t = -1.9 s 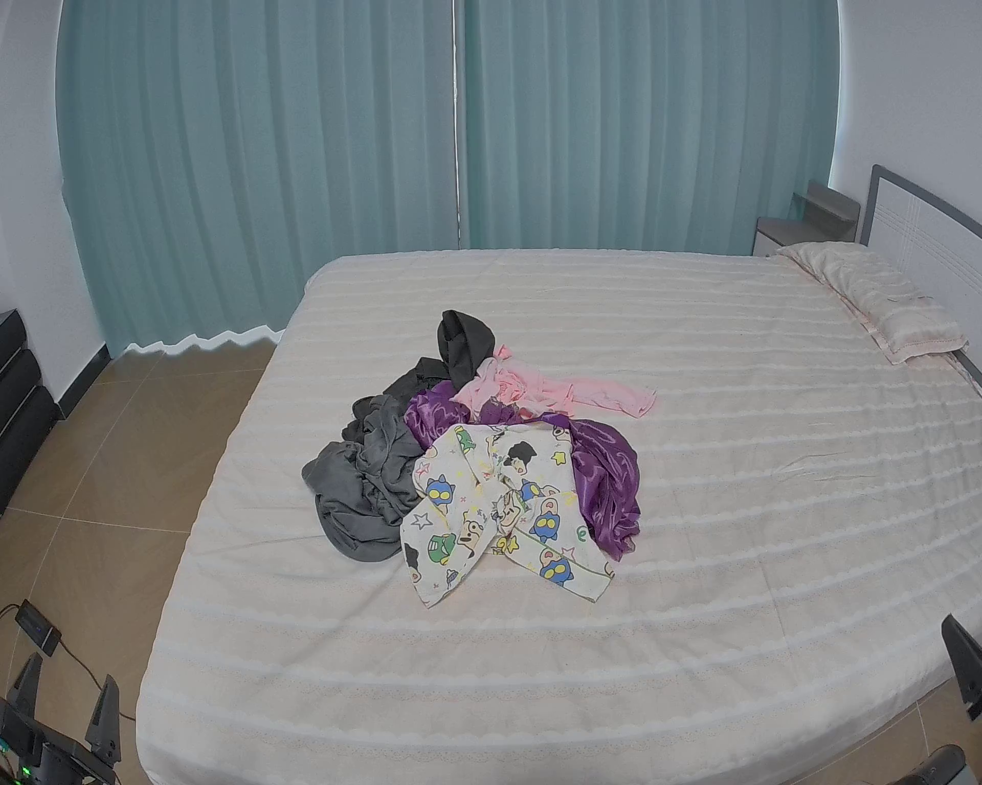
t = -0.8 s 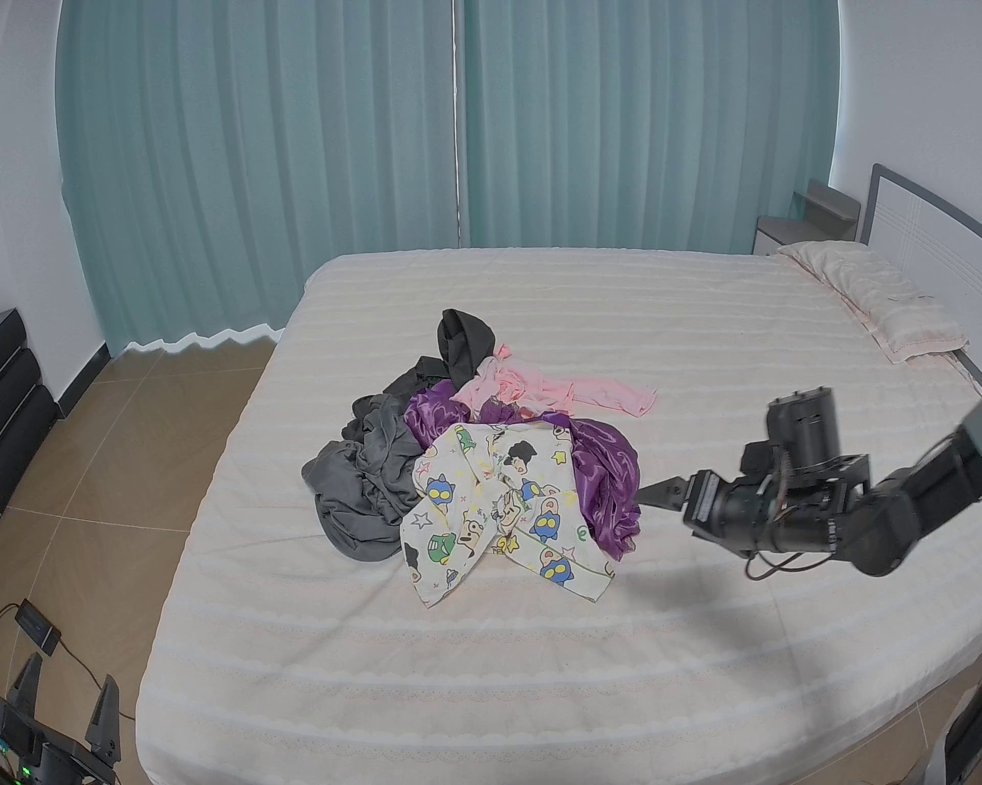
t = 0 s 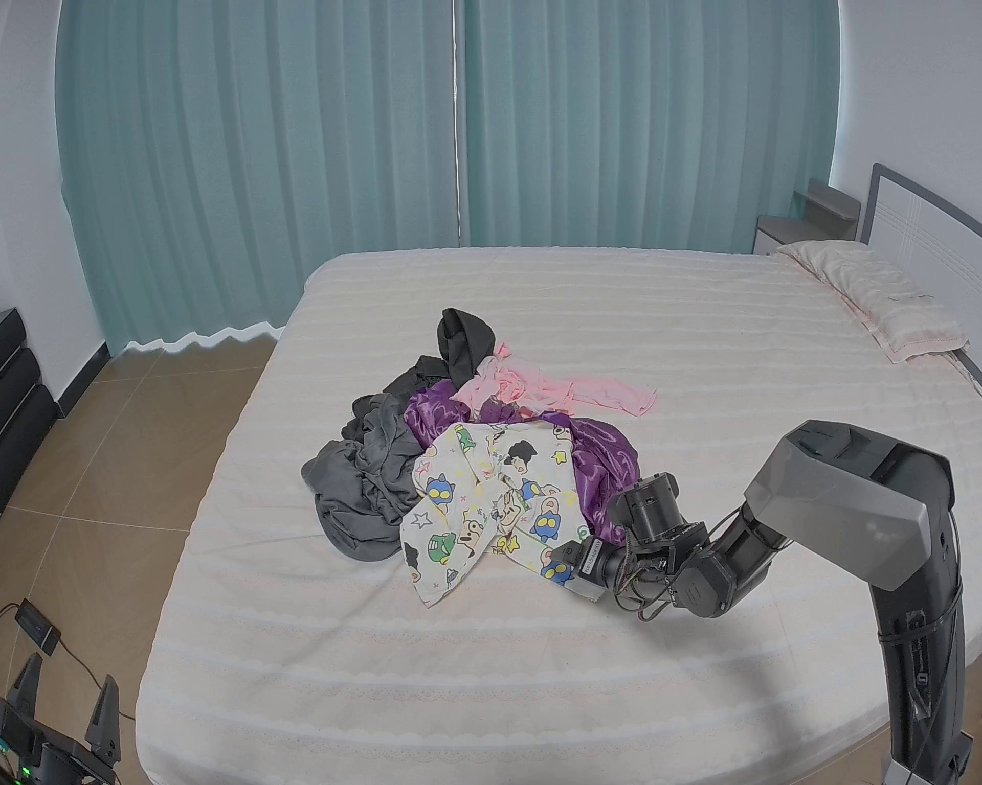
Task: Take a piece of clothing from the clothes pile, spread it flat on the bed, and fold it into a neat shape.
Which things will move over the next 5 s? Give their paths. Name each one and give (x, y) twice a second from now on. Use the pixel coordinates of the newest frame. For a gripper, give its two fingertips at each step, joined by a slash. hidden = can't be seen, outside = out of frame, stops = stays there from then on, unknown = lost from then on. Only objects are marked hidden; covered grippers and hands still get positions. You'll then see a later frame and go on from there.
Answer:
white cartoon-print pajama shirt: (500, 506) (500, 506) (500, 506) (510, 508) (544, 519) (592, 540) (606, 543) (598, 543) (586, 538) (577, 531) (581, 531)
purple satin garment: (549, 454) (549, 454) (549, 454) (543, 451) (528, 447) (513, 444) stops
robot's left gripper: (41, 656)/(110, 678) (41, 656)/(110, 679) (41, 656)/(110, 678) (28, 637)/(97, 663) (77, 555)/(130, 639) (276, 560)/(337, 618) (418, 570)/(491, 611) (449, 584)/(518, 616) (446, 577)/(513, 600) (443, 559)/(507, 576) (471, 568)/(474, 569)
robot's right gripper: (555, 554)/(612, 580) (559, 553)/(576, 560) (585, 551)/(589, 553) (620, 523)/(623, 525) (665, 438)/(667, 441) (709, 382)/(709, 384) (722, 374)/(722, 376) (679, 390)/(680, 392) (607, 371)/(608, 373) (606, 348)/(607, 351) (623, 341)/(624, 344)

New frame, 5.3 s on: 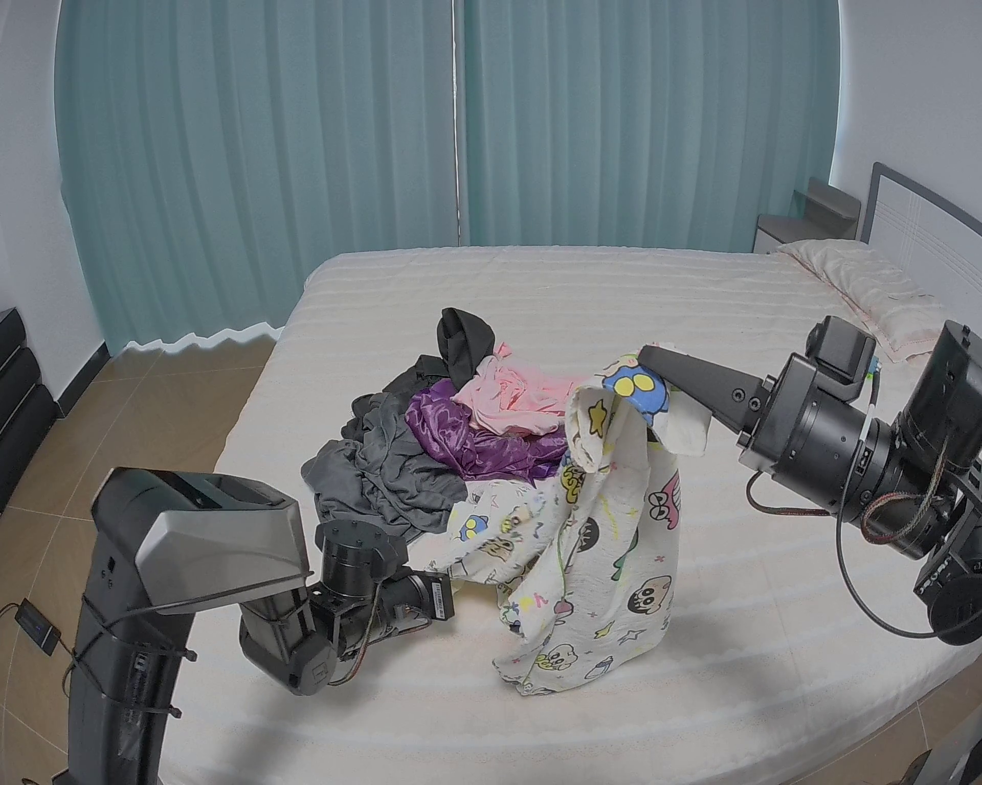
white cartoon-print pajama shirt: (588, 534) (575, 524) (542, 465) (538, 490) (537, 502) (531, 488) (532, 487) (523, 488) (524, 491) (525, 502) (528, 508)
purple satin garment: (509, 443) (509, 443) (509, 443) (509, 443) (508, 434) (505, 412) (500, 411) (456, 413) (405, 415) (354, 417) (299, 422)
robot's left gripper: (442, 566)/(445, 566) (372, 475)/(375, 474) (327, 331)/(330, 329) (356, 398)/(359, 396) (374, 436)/(377, 434) (374, 429)/(377, 427) (397, 435)/(400, 432) (423, 434)/(426, 432) (440, 432)/(443, 430) (449, 425)/(452, 423) (457, 419)/(460, 417)
robot's right gripper: (651, 356)/(653, 359) (706, 335)/(708, 337) (714, 240)/(716, 243) (648, 357)/(650, 360) (621, 394)/(624, 396) (635, 407)/(638, 409) (638, 401)/(641, 404) (649, 385)/(651, 387) (655, 375)/(657, 378) (660, 368)/(663, 371) (666, 362)/(668, 365)

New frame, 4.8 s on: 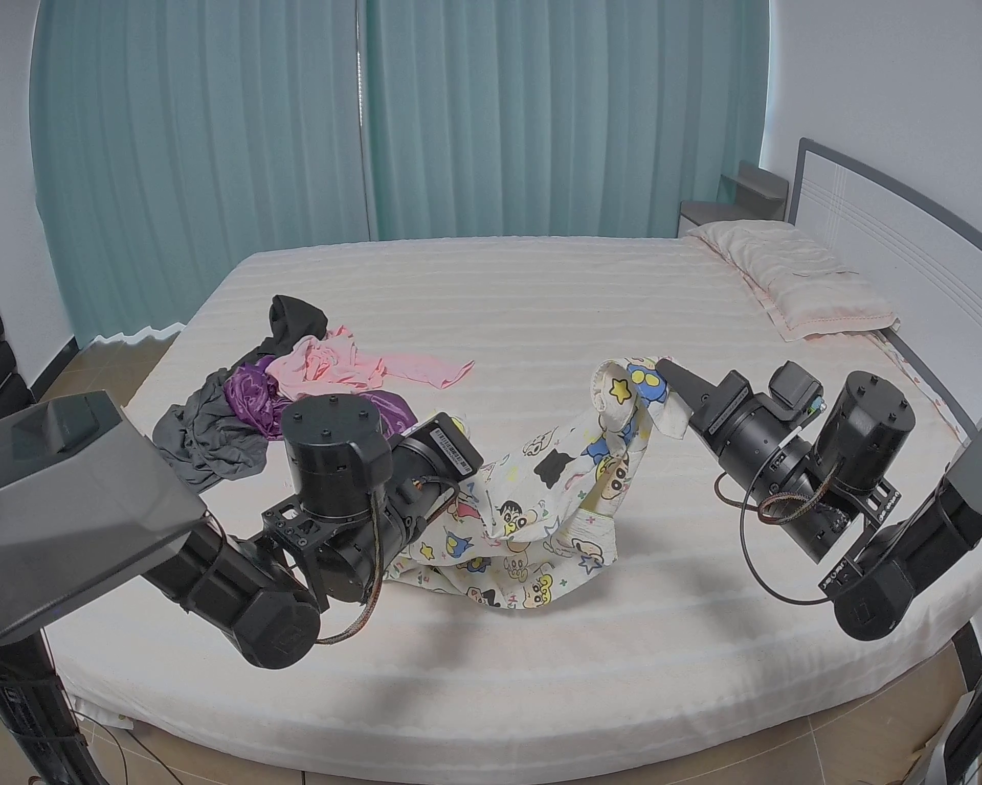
white cartoon-print pajama shirt: (526, 508) (532, 506) (537, 505) (538, 507) (540, 510) (546, 502) (562, 500) (569, 502) (565, 502) (562, 511) (558, 530)
purple satin garment: (321, 419) (272, 426) (232, 430) (204, 431) (187, 431) (193, 409) (201, 394) (202, 391) (202, 391) (198, 400) (187, 422)
robot's left gripper: (454, 421)/(457, 419) (462, 415)/(466, 413) (463, 416)/(466, 413) (461, 415)/(464, 413) (457, 418)/(460, 416) (444, 407)/(447, 405) (401, 373)/(404, 371) (343, 348)/(346, 345) (331, 375)/(334, 373) (343, 369)/(347, 366) (360, 365)/(364, 363)
robot's right gripper: (663, 364)/(665, 367) (676, 353)/(678, 355) (680, 348)/(682, 351) (682, 349)/(684, 352) (682, 354)/(684, 357) (702, 354)/(703, 357) (760, 321)/(761, 324) (845, 278)/(843, 281) (805, 263)/(805, 266) (732, 263)/(733, 266) (716, 246)/(718, 249)

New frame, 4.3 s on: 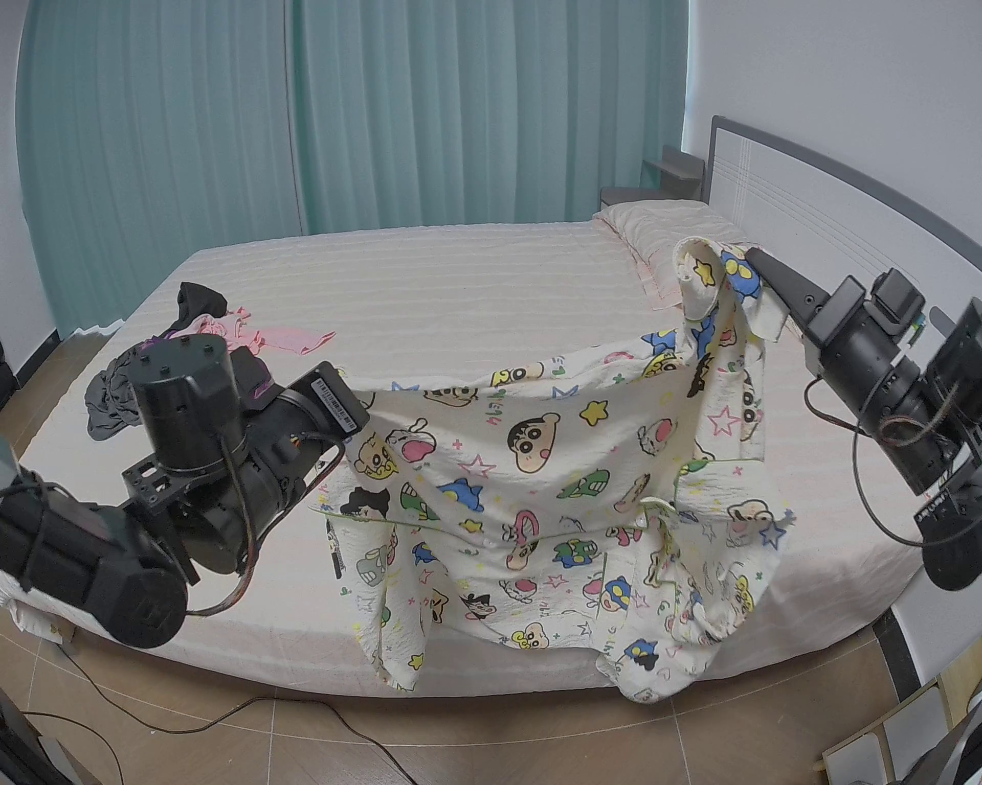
white cartoon-print pajama shirt: (563, 503) (559, 523) (555, 542) (552, 561) (547, 573) (543, 586) (539, 603) stops
purple satin garment: (202, 391) (192, 413) (181, 436) (171, 456) (167, 466) (163, 474) stops
robot's left gripper: (344, 373)/(347, 371) (351, 365)/(354, 363) (363, 373)/(366, 372) (376, 429)/(379, 428) (373, 440)/(376, 438) (383, 462)/(386, 461) (365, 477)/(393, 460) (306, 492)/(353, 460) (283, 472)/(327, 435) (276, 502)/(319, 455) (347, 534)/(389, 478)
robot's right gripper: (745, 255)/(746, 258) (724, 254)/(726, 257) (701, 267)/(702, 269) (680, 320)/(682, 323) (670, 349)/(672, 351) (662, 376)/(665, 378) (637, 388)/(667, 413) (660, 389)/(695, 425) (705, 458)/(739, 494) (718, 508)/(751, 540) (696, 564)/(733, 584)

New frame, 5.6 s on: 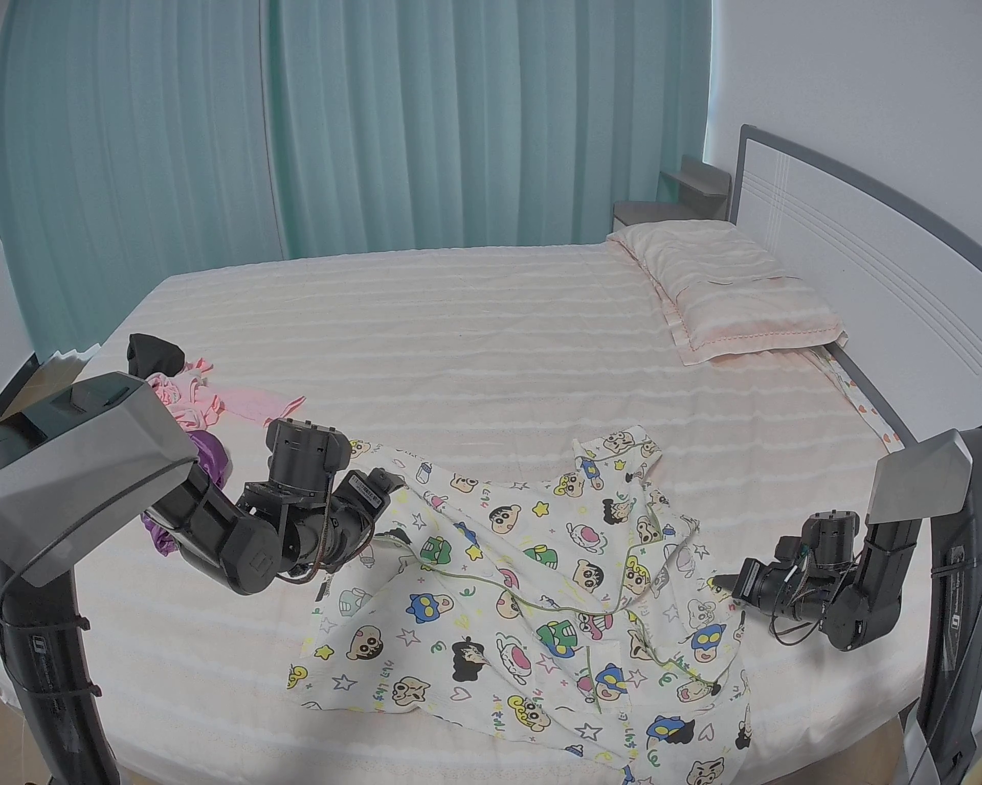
white cartoon-print pajama shirt: (532, 604) (545, 603) (553, 595) (555, 594) (555, 593) (555, 593) (554, 593) (552, 593) (551, 593) (551, 591) (551, 579)
robot's left gripper: (353, 542)/(397, 485) (345, 543)/(389, 488) (342, 548)/(390, 496) (336, 569)/(389, 525) (326, 554)/(373, 510) (336, 555)/(384, 517) (350, 543)/(352, 541) (345, 576)/(347, 574) (314, 587)/(371, 553) (305, 615)/(365, 578) (319, 649)/(382, 614)
robot's right gripper: (717, 576)/(718, 577) (765, 546)/(766, 547) (786, 527)/(788, 528) (774, 505)/(808, 531) (764, 503)/(799, 529) (761, 502)/(796, 528) (759, 502)/(794, 528) (758, 501)/(793, 526) (761, 496)/(795, 522) (764, 508)/(800, 535) (753, 585)/(791, 610)

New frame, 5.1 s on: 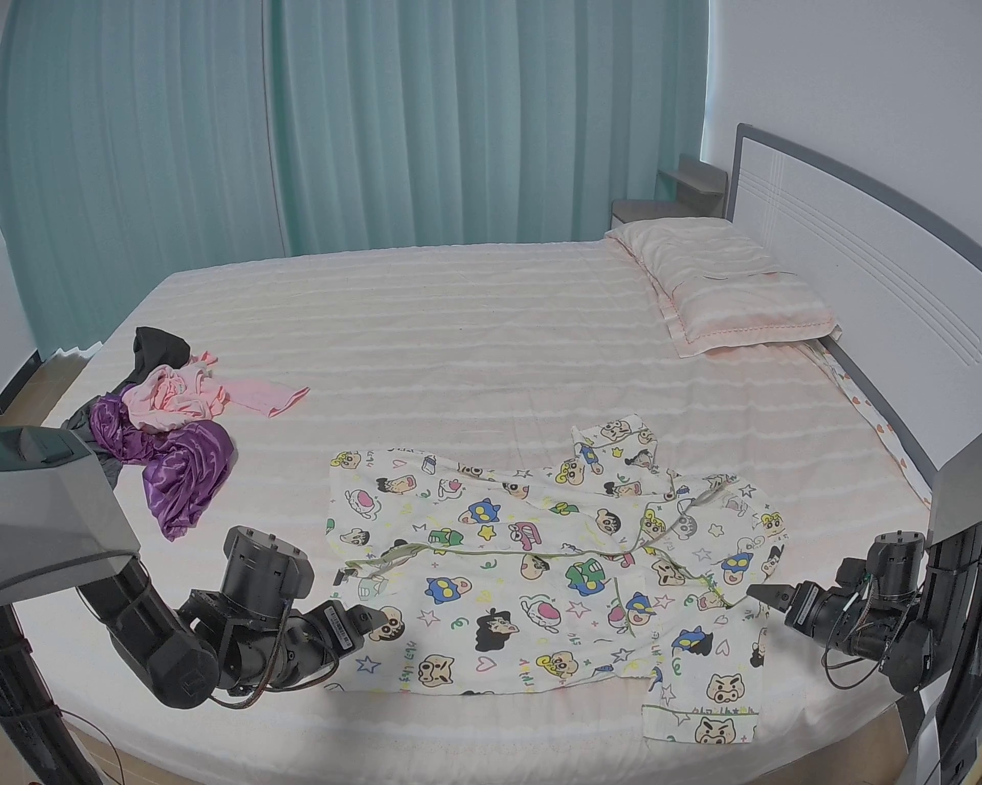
white cartoon-print pajama shirt: (551, 577) (548, 535) (548, 531) (548, 531) (548, 531) (548, 531) (547, 537) (547, 543) stops
purple satin garment: (169, 462) (186, 434) stops
robot's left gripper: (319, 658)/(382, 624) (322, 669)/(385, 637) (325, 653)/(382, 615) (329, 640)/(382, 599) (327, 633)/(380, 593) (347, 619)/(350, 618) (336, 643)/(339, 642) (335, 677)/(338, 676) (311, 687)/(360, 673) (300, 625)/(358, 585) (309, 605)/(359, 561)
robot's right gripper: (750, 592)/(788, 616) (729, 636)/(772, 655) (698, 662)/(742, 673) (727, 665)/(729, 666) (732, 660)/(735, 660) (738, 660)/(741, 660) (755, 677)/(758, 677) (768, 691)/(771, 691) (755, 697)/(786, 694) (744, 664)/(794, 670) (742, 655)/(790, 662)

